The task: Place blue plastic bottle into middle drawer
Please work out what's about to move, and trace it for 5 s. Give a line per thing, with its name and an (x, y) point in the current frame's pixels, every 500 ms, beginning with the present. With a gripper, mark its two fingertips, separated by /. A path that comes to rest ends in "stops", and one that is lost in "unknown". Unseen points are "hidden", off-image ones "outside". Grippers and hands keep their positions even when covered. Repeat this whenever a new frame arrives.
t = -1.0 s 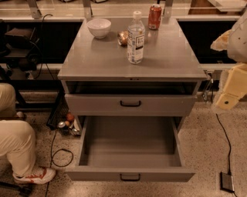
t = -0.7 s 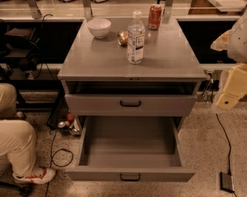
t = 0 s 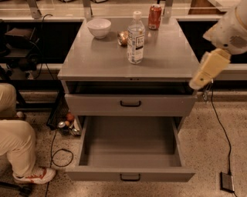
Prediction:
clear plastic bottle with white cap: (136, 39) (136, 39) (136, 39) (136, 39) (136, 39) (134, 39) (132, 39) (132, 39) (134, 40) (155, 38) (163, 45)
robot gripper with yellow fingers: (194, 87)/(194, 80) (184, 78)/(185, 71) (174, 70)/(176, 62) (160, 64)/(164, 55) (139, 58)/(144, 47) (132, 53)/(137, 43) (125, 49)/(130, 39) (122, 45)/(126, 37) (127, 45)/(130, 37) (148, 44)/(151, 36) (155, 52)/(158, 43)

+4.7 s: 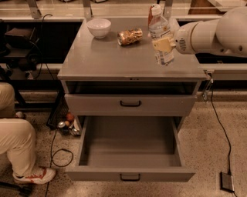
clear plastic bottle with white cap: (161, 37) (164, 48) (167, 70) (169, 97) (172, 123) (168, 129) (159, 142) (150, 145) (142, 147) (134, 149) (130, 151)
robot gripper with yellow fingers: (154, 45)/(157, 36) (156, 56)/(159, 47) (159, 77)/(163, 68) (163, 104)/(167, 94) (167, 131)/(171, 120) (163, 136)/(168, 126) (154, 147)/(159, 138) (145, 150)/(149, 141) (137, 151)/(142, 144) (130, 153)/(134, 146) (126, 155)/(131, 148)

